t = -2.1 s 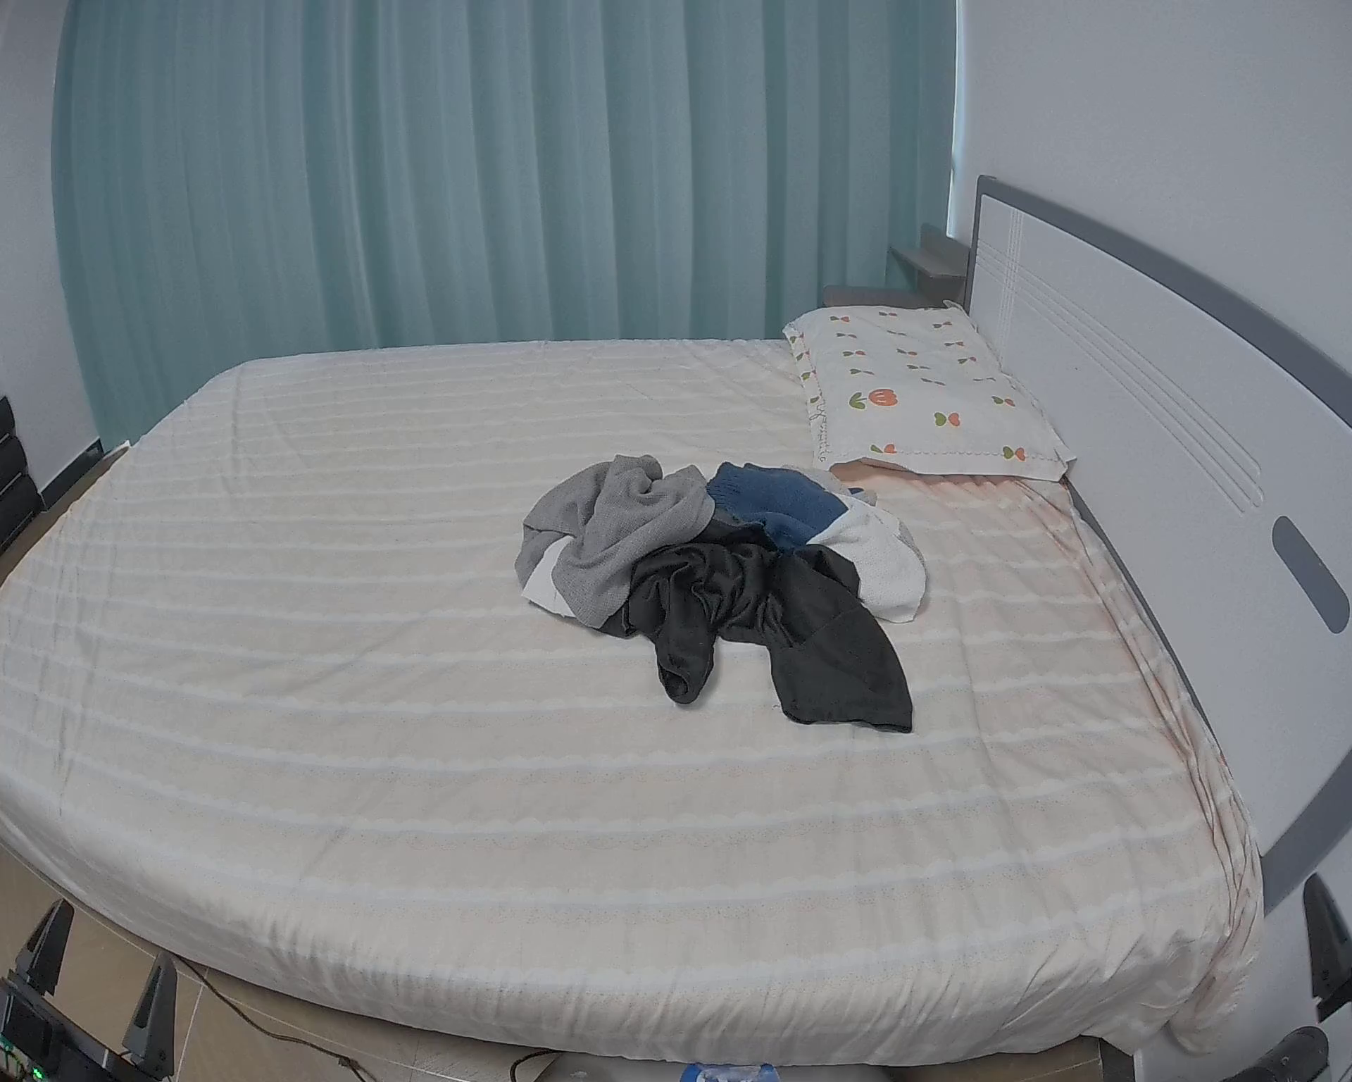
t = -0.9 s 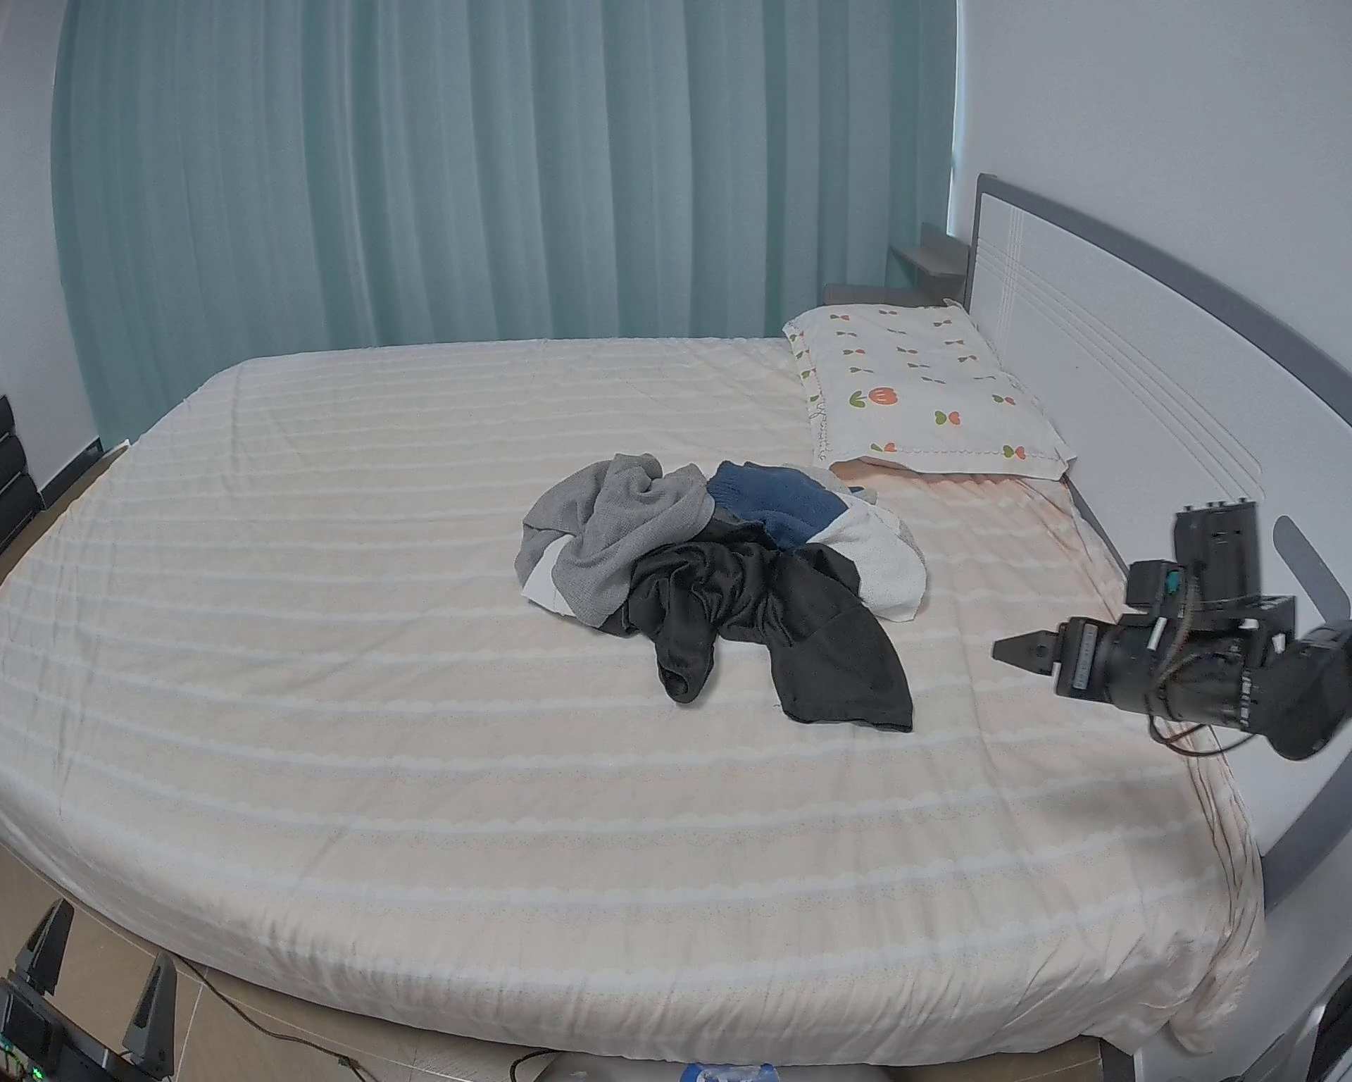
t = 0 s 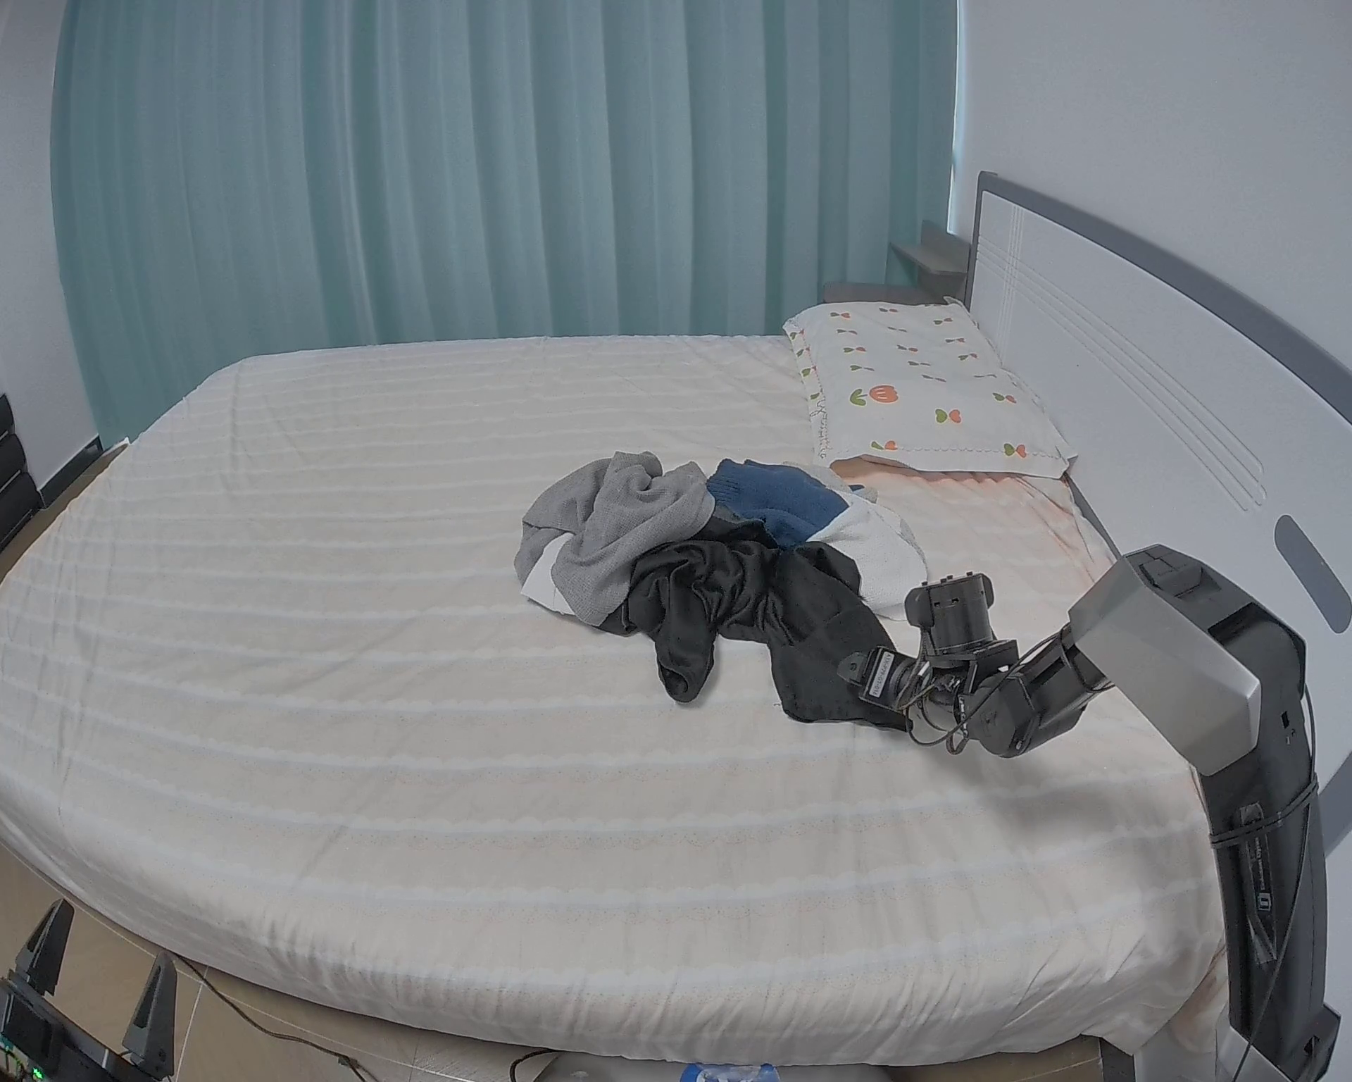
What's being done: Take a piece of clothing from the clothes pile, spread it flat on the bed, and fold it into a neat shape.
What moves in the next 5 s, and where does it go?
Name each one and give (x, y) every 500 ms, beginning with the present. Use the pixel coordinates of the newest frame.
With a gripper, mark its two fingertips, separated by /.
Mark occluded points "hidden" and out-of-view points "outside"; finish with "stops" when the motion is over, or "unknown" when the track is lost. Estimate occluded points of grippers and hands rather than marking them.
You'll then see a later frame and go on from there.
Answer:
black T-shirt: (773, 617) (773, 617) (773, 621) (788, 650) (807, 680) (816, 695) (809, 693) (803, 690) (801, 690) (807, 691) (813, 693)
robot's left gripper: (68, 903)/(164, 955) (68, 903)/(164, 955) (68, 903)/(163, 955) (68, 903)/(163, 955) (65, 899)/(164, 956) outside/(67, 842) (212, 754)/(310, 821) (475, 765)/(587, 808) (596, 768)/(707, 800) (641, 726)/(746, 748) (666, 690)/(764, 696)
robot's right gripper: (846, 661)/(922, 690) (829, 671)/(900, 697) (869, 696)/(873, 698) (902, 731)/(906, 734) (945, 751)/(949, 754) (949, 718)/(953, 721) (919, 701)/(923, 704) (914, 675)/(918, 678) (913, 668)/(917, 671) (904, 670)/(908, 673) (949, 635)/(952, 637)

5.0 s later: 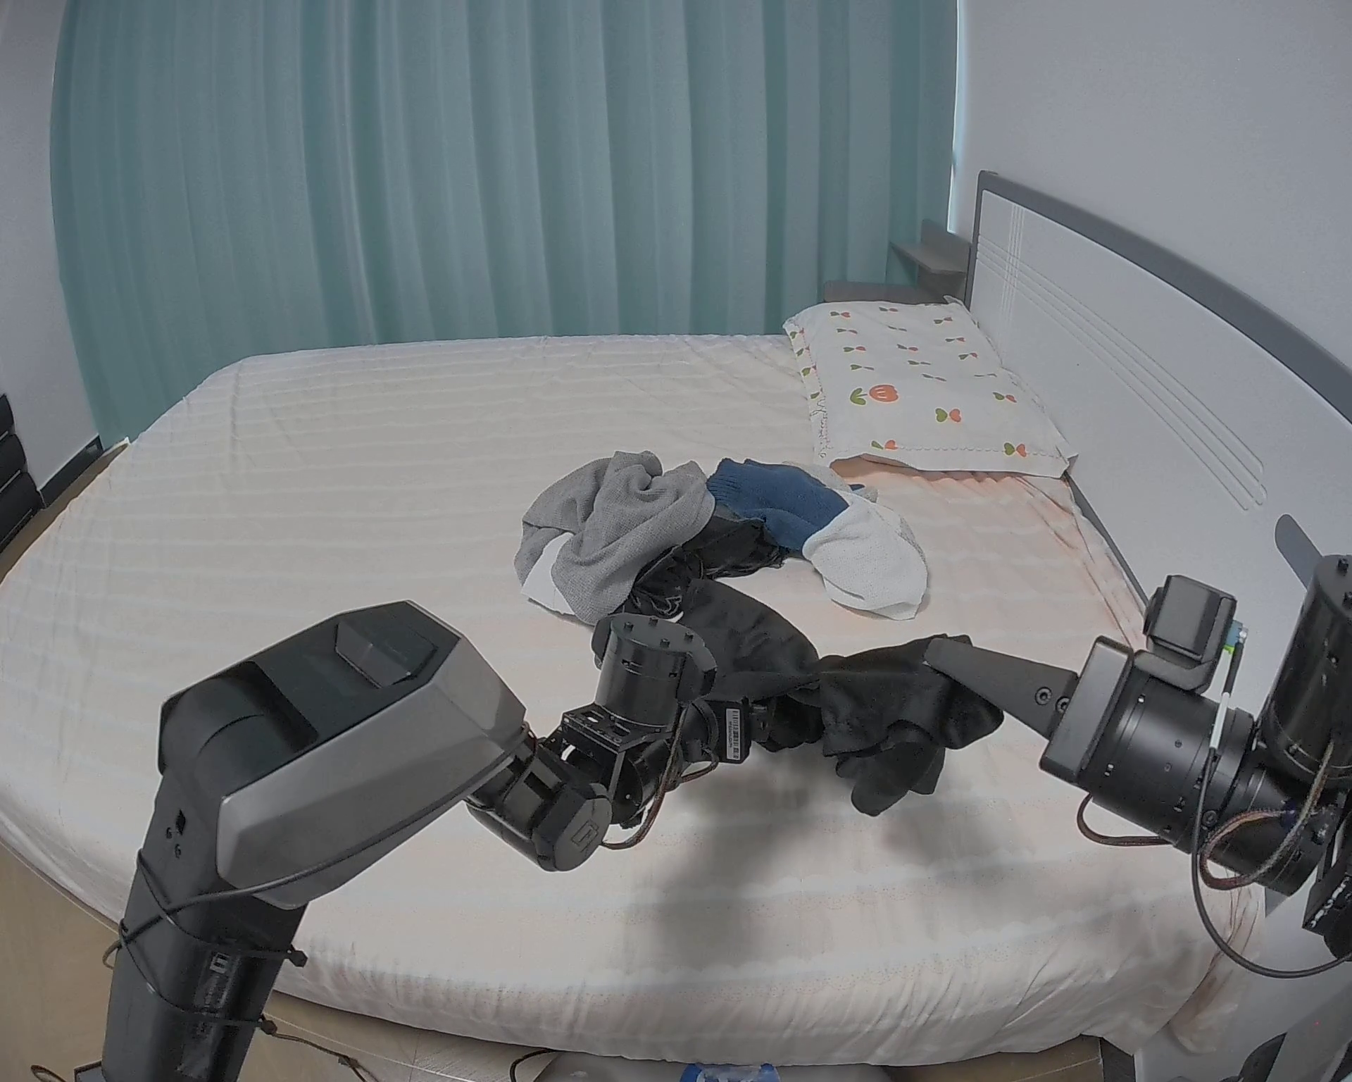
black T-shirt: (813, 693) (870, 693) (879, 706) (865, 723) (827, 682) (802, 685) (798, 700) (798, 702) (787, 686) (772, 668) (748, 653)
robot's left gripper: (666, 690)/(764, 696) (640, 684)/(733, 685) (683, 696)/(689, 695) (659, 675)/(666, 674) (562, 569)/(570, 566) (537, 646)/(544, 642) (552, 672)/(559, 667) (537, 657)/(544, 652) (507, 627)/(514, 622) (464, 603)/(471, 598) (441, 576)/(447, 570)
robot's right gripper: (949, 635)/(952, 637) (1027, 535)/(1028, 538) (1021, 550)/(1023, 553) (988, 562)/(991, 565) (1022, 404)/(1025, 408) (1001, 501)/(1004, 504) (996, 522)/(1000, 525) (999, 521)/(1003, 525) (997, 478)/(1002, 481) (983, 427)/(987, 431) (975, 395)/(980, 399)

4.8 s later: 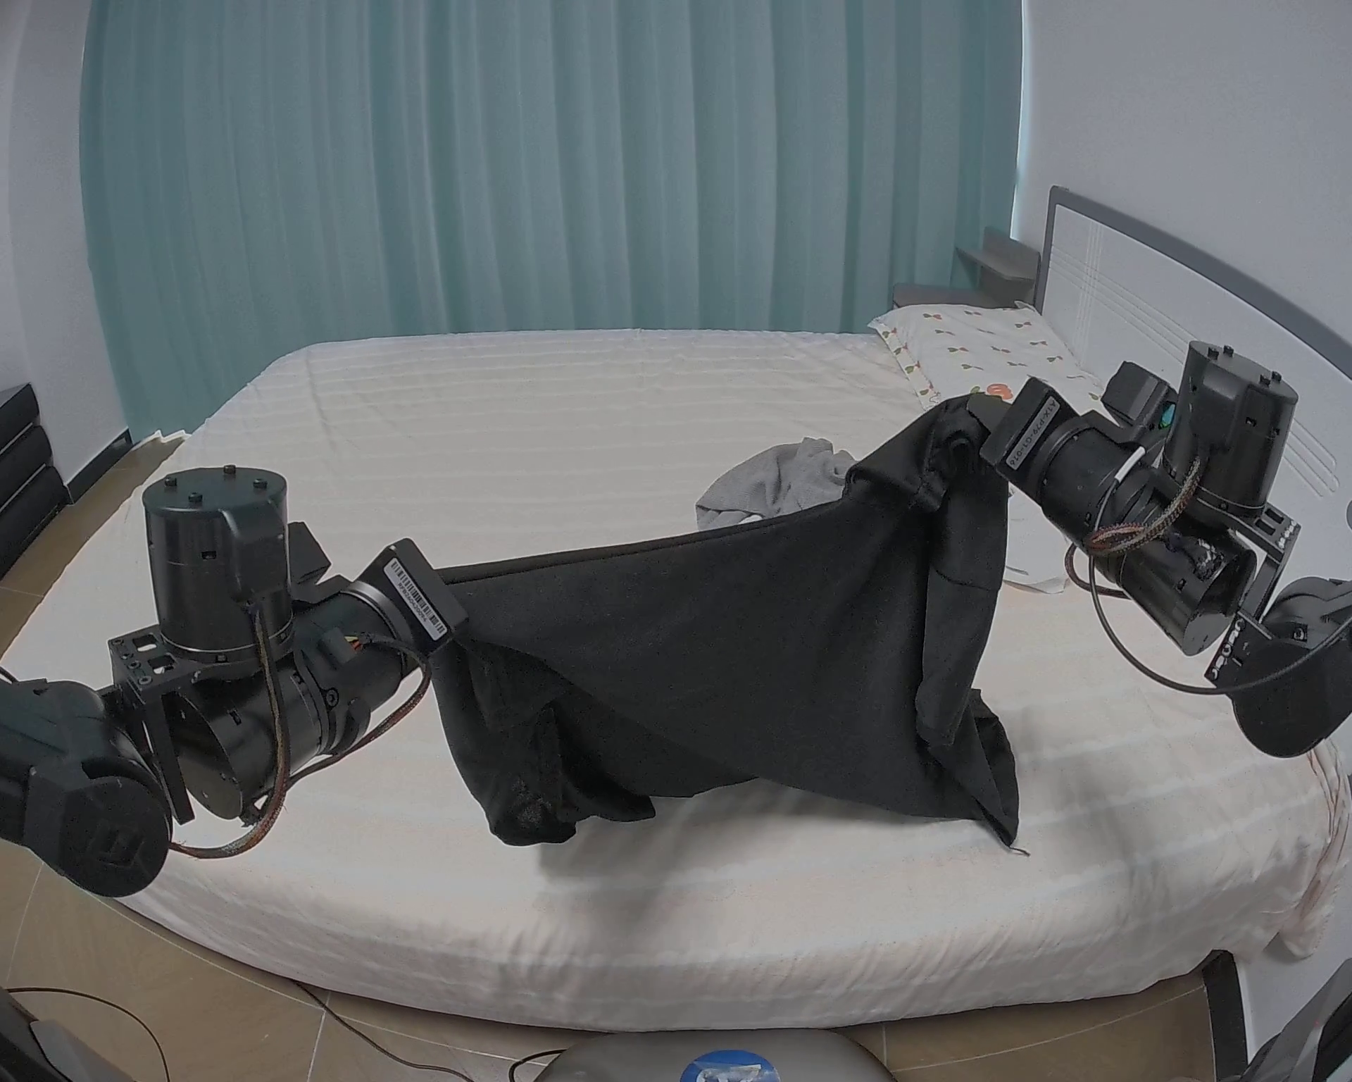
black T-shirt: (756, 651) (735, 655) (738, 666) (741, 676) (744, 687) (760, 655) (752, 575) (798, 581) (798, 634) (789, 696) (779, 758)
robot's left gripper: (449, 584)/(455, 579) (429, 570)/(435, 564) (423, 569)/(429, 563) (417, 578)/(423, 572) (421, 601)/(428, 596) (421, 629)/(427, 624) (382, 512)/(388, 505) (462, 509)/(468, 502) (535, 512)/(541, 506) (578, 565)/(583, 561) (577, 654)/(624, 608)
robot's right gripper: (984, 389)/(988, 393) (969, 395)/(973, 398) (968, 396)/(972, 400) (969, 400)/(974, 404) (982, 443)/(987, 447) (1064, 394)/(1067, 398) (1185, 160)/(1188, 167) (1095, 168)/(1099, 173) (1024, 235)/(1028, 239) (964, 377)/(968, 380) (914, 503)/(936, 518)

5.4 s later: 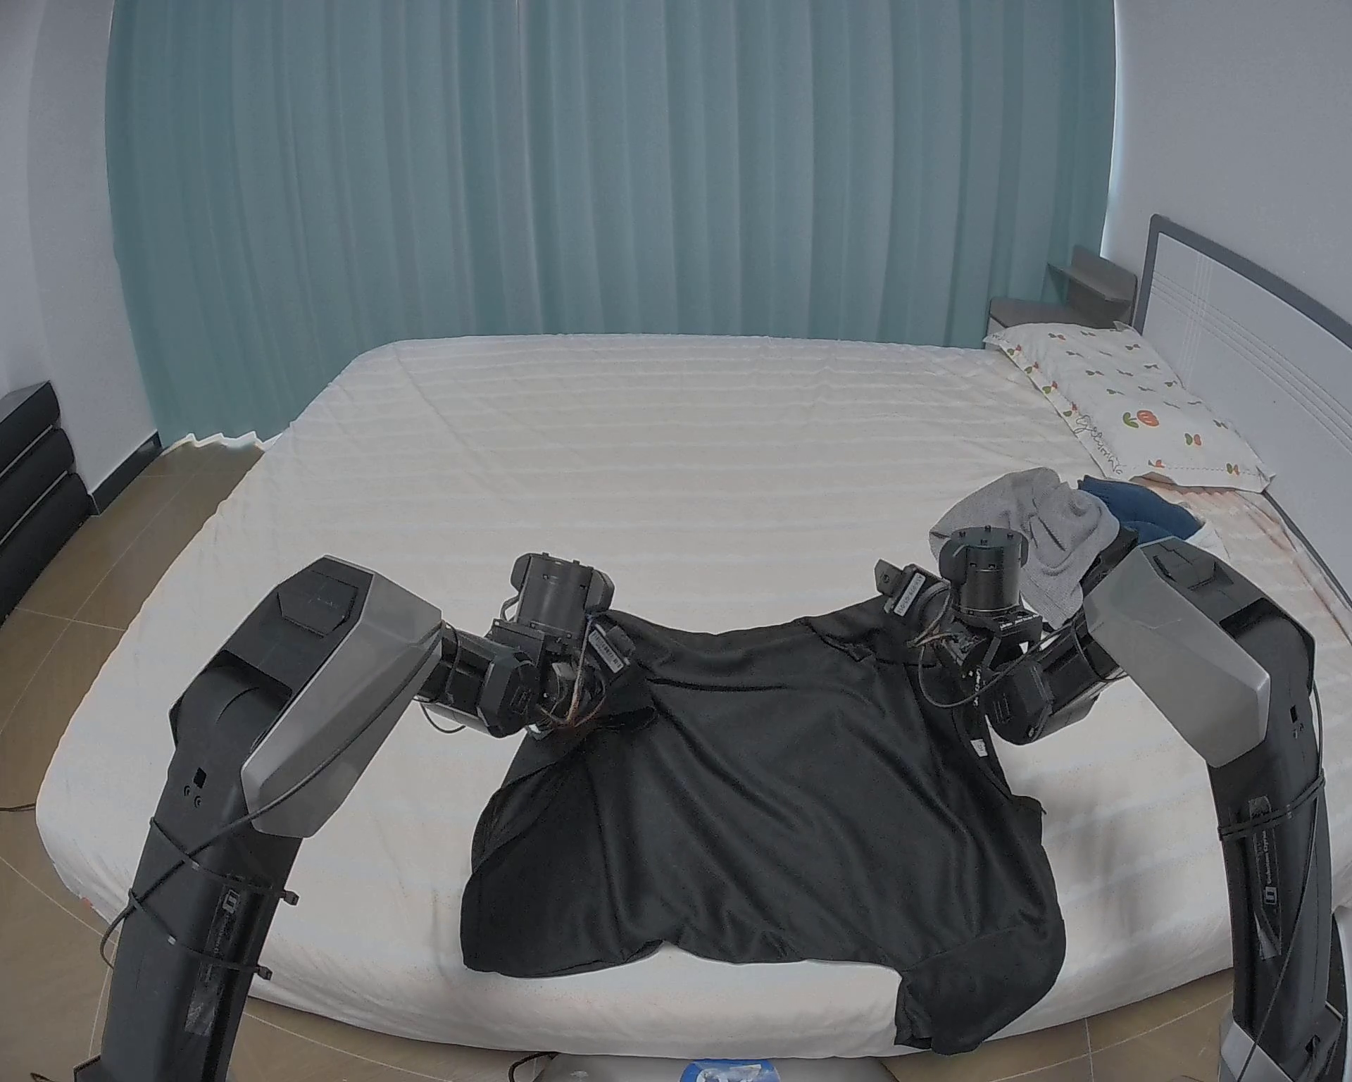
robot's left gripper: (548, 716)/(617, 662) (501, 703)/(569, 645) (553, 686)/(622, 627) (613, 712)/(691, 660) (610, 711)/(687, 660) (607, 686)/(614, 682) (536, 618)/(539, 615) (477, 605)/(481, 602) (466, 607)/(471, 603) (432, 654)/(495, 598) (420, 696)/(487, 638)
robot's right gripper: (895, 565)/(965, 605) (943, 606)/(1009, 650) (995, 636)/(1038, 706) (990, 655)/(1028, 725) (991, 661)/(1026, 733) (992, 655)/(1026, 726) (990, 659)/(1025, 730) (988, 658)/(1023, 729) (989, 660)/(1024, 731) (990, 664)/(1025, 734) (992, 675)/(1033, 740)

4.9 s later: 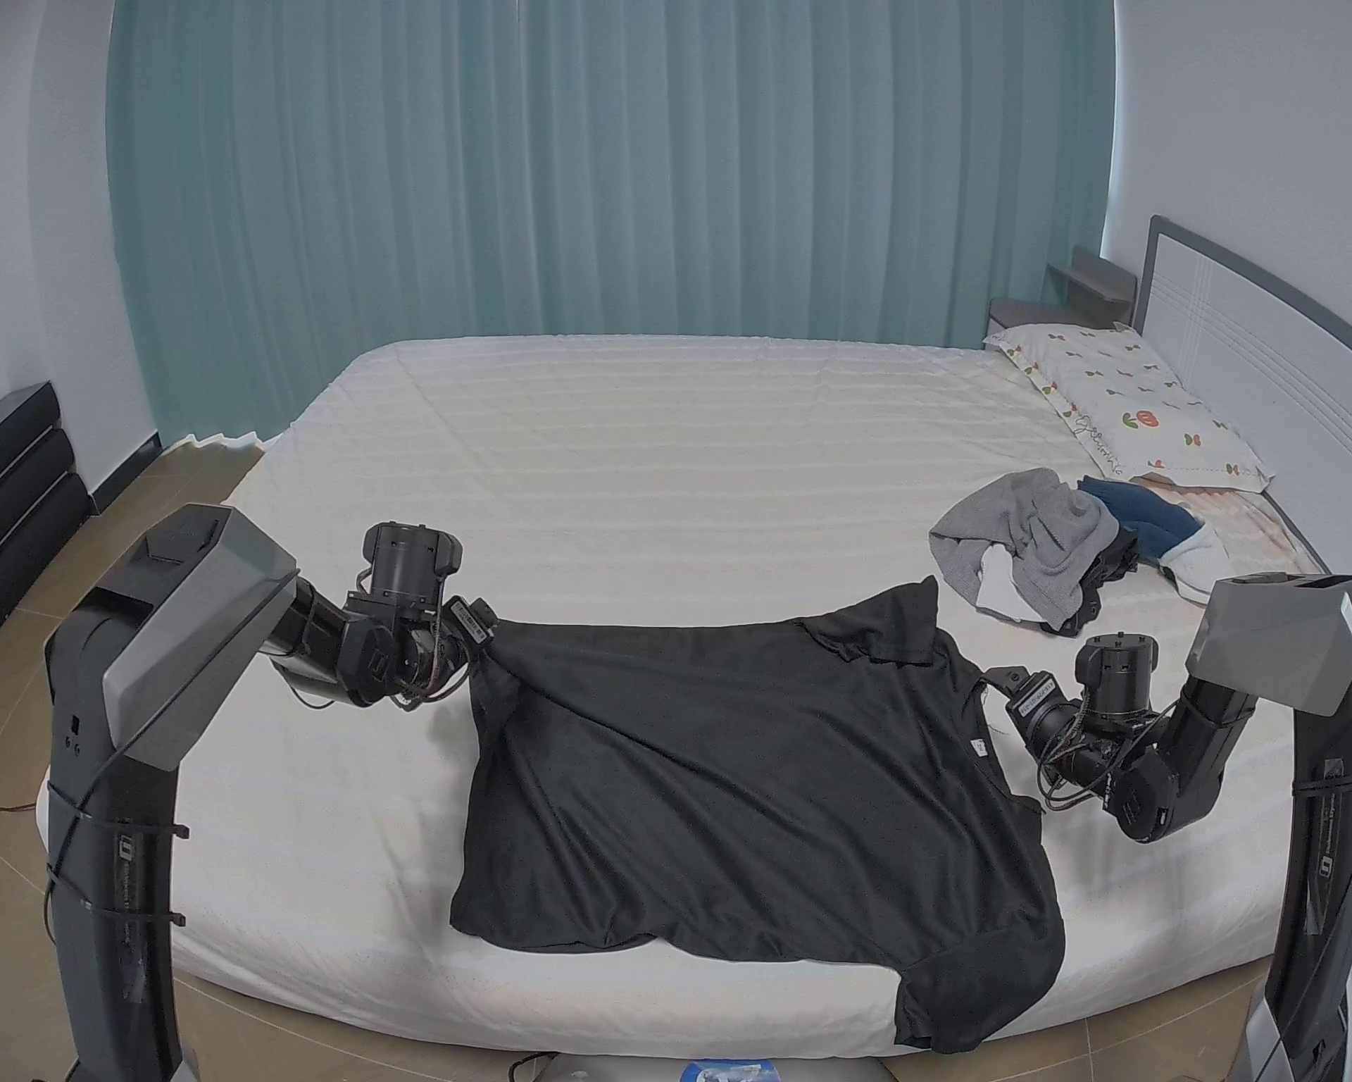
black T-shirt: (756, 795) (756, 795) (756, 795) (756, 795) (755, 795) (750, 800) (734, 808) stops
robot's left gripper: (426, 683)/(493, 625) (402, 754)/(474, 694) (409, 836)/(486, 783) (426, 902)/(511, 862) (459, 915)/(523, 890) (435, 935)/(441, 934) (366, 941)/(372, 940) (363, 945)/(369, 944) (369, 959)/(375, 957) (347, 961)/(432, 943) (345, 898)/(422, 860)
robot's right gripper: (992, 670)/(1031, 737) (992, 689)/(1036, 750) (995, 702)/(1043, 758) (995, 709)/(1044, 765) (995, 713)/(1045, 767) (1005, 734)/(1063, 777) (994, 800)/(1060, 826) (1021, 858)/(1044, 860) (1076, 879)/(1080, 878) (1043, 851)/(1116, 844) (1041, 750)/(1107, 775)

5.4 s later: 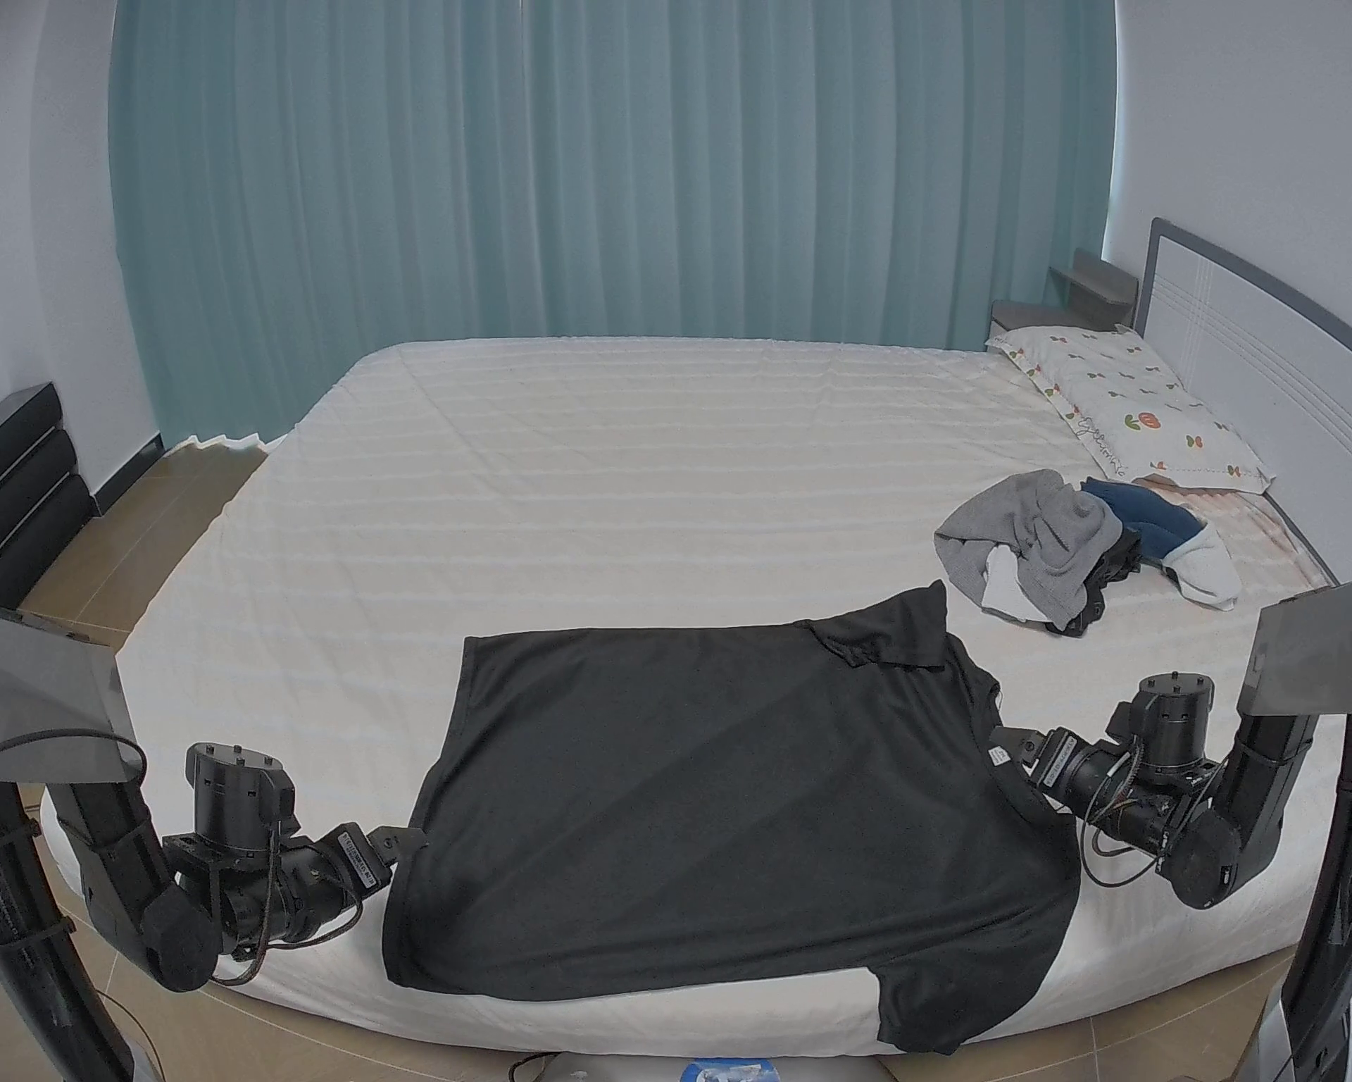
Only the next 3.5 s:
black T-shirt: (746, 814) (755, 822) (764, 830) stops
robot's left gripper: (349, 882)/(421, 836) (361, 884)/(431, 834) (385, 890)/(452, 836) (390, 896)/(457, 843) stops
robot's right gripper: (997, 720)/(1056, 762) (957, 676)/(1012, 727) (902, 655)/(956, 706) (888, 604)/(940, 656) (920, 494)/(965, 549) (933, 568)/(980, 620) (946, 590)/(998, 633) (956, 613)/(966, 621)

